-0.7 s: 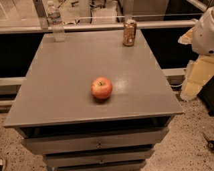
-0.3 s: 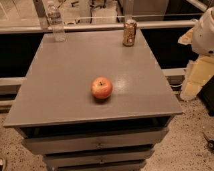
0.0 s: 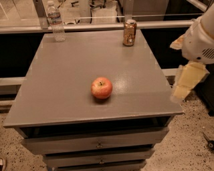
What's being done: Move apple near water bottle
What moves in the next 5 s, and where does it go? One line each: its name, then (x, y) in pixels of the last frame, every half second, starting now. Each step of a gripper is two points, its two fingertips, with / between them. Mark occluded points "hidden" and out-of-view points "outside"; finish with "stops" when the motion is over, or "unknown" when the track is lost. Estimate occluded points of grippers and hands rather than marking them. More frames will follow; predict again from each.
red apple: (102, 88) (102, 88) (102, 88) (102, 88) (102, 88) (102, 82) (103, 77) (100, 74) (90, 64) (82, 48) (81, 38)
robot gripper with yellow fingers: (174, 100)/(171, 46) (142, 106)/(145, 58) (120, 109)/(125, 65) (103, 109)/(111, 70) (95, 102)/(101, 78) (95, 95)/(103, 73) (96, 89)/(104, 68) (93, 85)/(101, 65) (84, 75)/(91, 55) (76, 57)/(84, 40) (74, 47)/(83, 32)

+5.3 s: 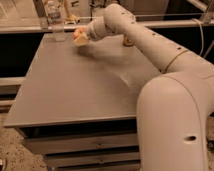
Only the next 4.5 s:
red apple: (81, 35) (78, 36) (73, 36) (69, 37) (68, 37) stops
robot gripper with yellow fingers: (75, 42)/(83, 29) (71, 42)/(79, 30) (66, 43)/(74, 30) (63, 43)/(71, 31) (62, 44)/(70, 30) (61, 46)/(71, 29) (60, 49)/(74, 25) (66, 47)/(80, 21) (71, 52)/(88, 20) (76, 58)/(90, 21)

